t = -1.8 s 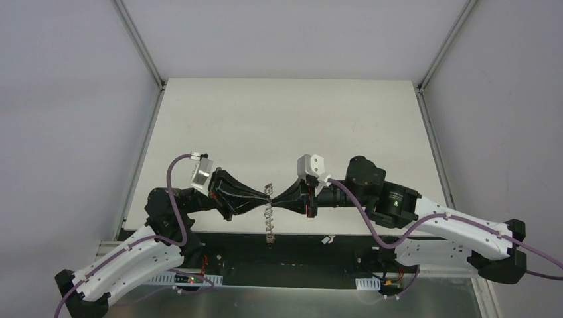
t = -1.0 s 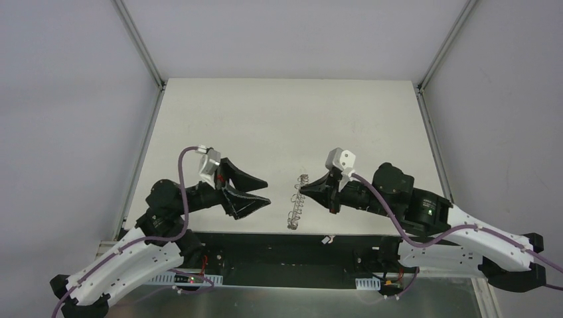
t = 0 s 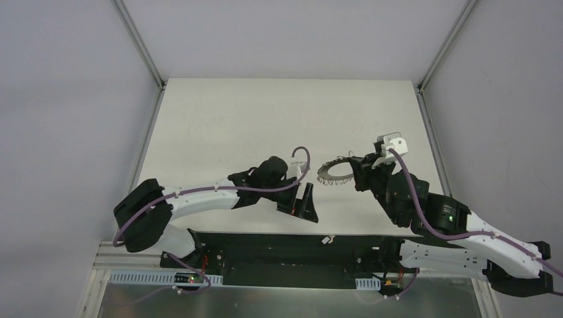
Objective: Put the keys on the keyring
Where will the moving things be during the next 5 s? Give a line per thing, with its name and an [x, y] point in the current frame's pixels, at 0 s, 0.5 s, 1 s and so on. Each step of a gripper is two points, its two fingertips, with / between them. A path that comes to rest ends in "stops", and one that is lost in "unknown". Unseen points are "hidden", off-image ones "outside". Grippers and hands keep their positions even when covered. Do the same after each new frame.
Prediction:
large metal ring with small keyrings: [340, 170] [348, 177] [348, 178] [353, 180] [357, 183] [358, 184] [358, 188] [349, 192] [346, 181] [342, 175] [335, 180]
small silver key: [328, 239] [328, 239] [328, 239] [328, 239] [328, 239] [327, 239] [328, 238] [327, 238] [308, 232] [287, 197] [291, 179]
robot's left gripper: [302, 215]/[318, 219] [305, 237]/[324, 237] [307, 238]/[323, 237] [318, 241]/[331, 240] [314, 240]/[327, 239] [320, 242]/[327, 241] [323, 242]/[324, 242] [324, 235]/[325, 235] [307, 228]/[308, 228] [287, 196]/[288, 196] [277, 163]/[285, 164]
robot's right gripper: [351, 157]/[351, 157] [351, 160]/[352, 159] [353, 164]/[354, 163] [357, 167]/[357, 167] [353, 169]/[353, 169] [351, 170]/[352, 170] [353, 170]/[353, 170] [353, 170]/[353, 170] [349, 171]/[349, 171] [346, 169]/[346, 169] [345, 167]/[345, 167]

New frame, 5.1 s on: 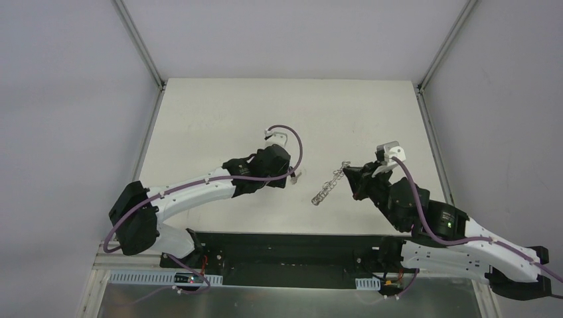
large metal ring with small keyrings: [333, 183] [339, 182] [346, 179] [341, 181] [342, 181] [334, 182] [336, 183] [336, 193] [323, 210] [310, 213] [300, 199]
small silver key: [296, 177] [298, 179] [298, 178] [298, 179] [298, 179] [299, 178] [297, 177] [293, 183] [291, 190] [291, 197] [290, 198]
robot's left gripper: [271, 173]/[285, 176] [280, 164]/[294, 168] [288, 165]/[298, 168] [295, 170]/[302, 172] [296, 173]/[301, 174] [295, 176]/[298, 176] [296, 177]/[297, 177] [297, 170]/[297, 170] [294, 180]/[294, 181] [292, 191]/[292, 192] [292, 191]/[292, 191]
robot's right gripper: [345, 167]/[345, 167] [346, 168]/[347, 167] [349, 168]/[349, 168] [345, 169]/[346, 169] [344, 169]/[344, 169] [343, 168]/[343, 168] [342, 171]/[343, 171] [340, 185]/[341, 185] [328, 201]/[328, 201] [316, 205]/[316, 204] [306, 185]/[306, 185]

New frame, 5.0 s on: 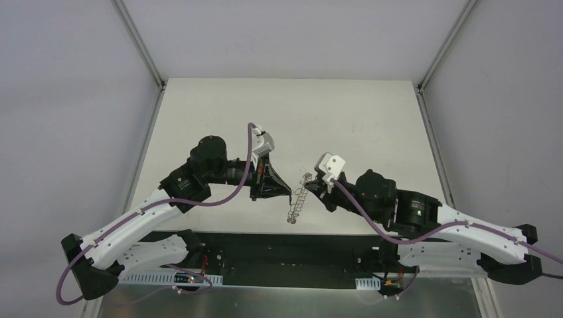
large metal ring with small keyrings: [299, 198] [300, 191] [294, 192] [291, 197] [289, 201] [292, 197] [293, 196] [292, 203] [297, 204] [296, 208] [288, 216]
small silver key: [290, 199] [285, 197] [284, 195] [285, 194] [285, 193] [284, 194] [284, 195] [288, 193] [291, 198] [289, 206] [282, 211]
robot's left gripper: [292, 190]/[292, 191] [292, 186]/[292, 187] [290, 184]/[290, 185] [288, 183]/[288, 184] [288, 184]/[288, 184] [288, 184]/[289, 185] [288, 184]/[289, 185] [288, 185]/[289, 185] [283, 183]/[285, 192] [287, 183]/[285, 196] [285, 189]/[281, 202]
robot's right gripper: [305, 184]/[305, 184] [298, 181]/[298, 181] [296, 182]/[296, 182] [295, 184]/[295, 184] [293, 188]/[293, 188] [293, 187]/[293, 187] [294, 189]/[294, 188] [295, 190]/[295, 190] [302, 193]/[302, 192] [298, 203]/[298, 202] [287, 203]/[287, 203]

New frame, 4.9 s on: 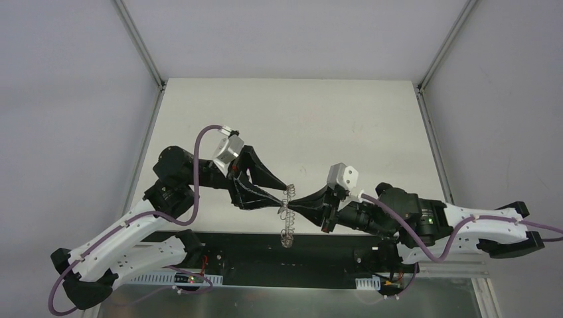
large metal ring with small keyrings: [289, 215] [287, 221] [281, 214] [281, 211] [282, 214] [285, 214] [283, 224] [277, 234] stops
small silver key: [282, 211] [279, 210] [275, 211] [273, 211] [276, 211] [280, 210] [278, 218] [273, 226] stops
robot's left gripper: [286, 188]/[282, 202] [281, 195]/[277, 206] [279, 199]/[277, 204] [277, 201]/[276, 205] [279, 200]/[279, 201] [285, 199]/[285, 200] [282, 211]/[282, 212] [278, 218]/[277, 219] stops
robot's right gripper: [288, 203]/[288, 203] [284, 203]/[285, 202] [280, 202]/[280, 202] [280, 202]/[280, 201] [280, 202]/[280, 201] [297, 204]/[302, 193] [300, 195]/[305, 184] [284, 204]/[285, 197] [280, 210]/[280, 203] [276, 217]/[277, 210] [275, 218]/[275, 217]

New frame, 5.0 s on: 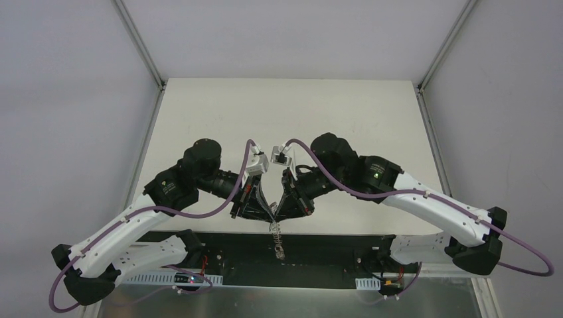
large metal ring with small keyrings: [276, 230] [279, 231] [283, 232] [286, 229] [283, 226] [284, 223] [285, 219] [287, 212] [285, 214] [284, 214] [290, 217]
small silver key: [272, 227] [275, 225] [278, 222] [280, 220] [280, 219] [280, 218] [280, 217] [282, 211] [280, 208] [277, 208] [284, 211]
robot's left gripper: [275, 219]/[275, 219] [275, 216]/[274, 222] [277, 205]/[276, 214] [280, 206]/[279, 213] [280, 209]/[279, 213] [281, 211]/[280, 211] [281, 209]/[281, 210] [282, 202]/[281, 203] [281, 196]/[280, 198] [281, 191]/[281, 193] [284, 182]/[279, 194]
robot's right gripper: [275, 218]/[275, 217] [278, 218]/[278, 218] [284, 218]/[284, 218] [285, 214]/[285, 214] [284, 211]/[284, 211] [284, 209]/[284, 208] [279, 205]/[279, 205] [279, 200]/[279, 200] [283, 199]/[284, 198] [283, 198]/[283, 198] [293, 202]/[293, 202]

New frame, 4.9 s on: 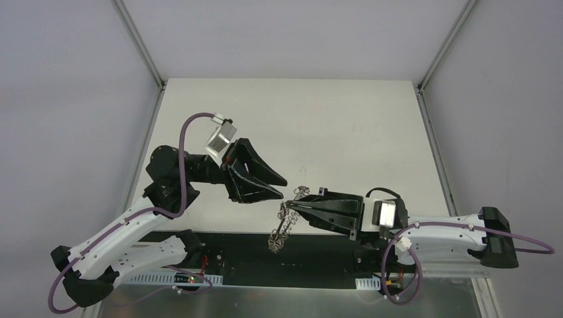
large metal ring with small keyrings: [289, 219] [298, 212] [290, 210] [290, 209] [288, 208] [284, 207] [282, 207] [285, 202] [281, 210] [285, 219] [278, 228]
small silver key: [282, 212] [289, 208] [284, 205] [285, 200] [279, 201] [275, 202] [275, 203] [279, 202] [276, 206] [276, 217] [274, 223]
robot's left gripper: [286, 183]/[282, 193] [281, 177]/[274, 194] [292, 176]/[284, 193] [283, 181]/[274, 200] [283, 181]/[275, 200] [282, 187]/[276, 200] [280, 192]/[279, 193] [283, 186]/[283, 188] [282, 193]/[282, 194] [284, 207]/[284, 208] [281, 213]/[281, 214]
robot's right gripper: [290, 203]/[290, 203] [294, 198]/[294, 197] [291, 194]/[291, 193] [289, 191]/[289, 190] [281, 190]/[281, 189] [279, 189]/[279, 189] [279, 189]/[279, 189] [281, 188]/[282, 183] [302, 168]/[308, 151] [297, 201]/[300, 186] [294, 206]/[295, 193]

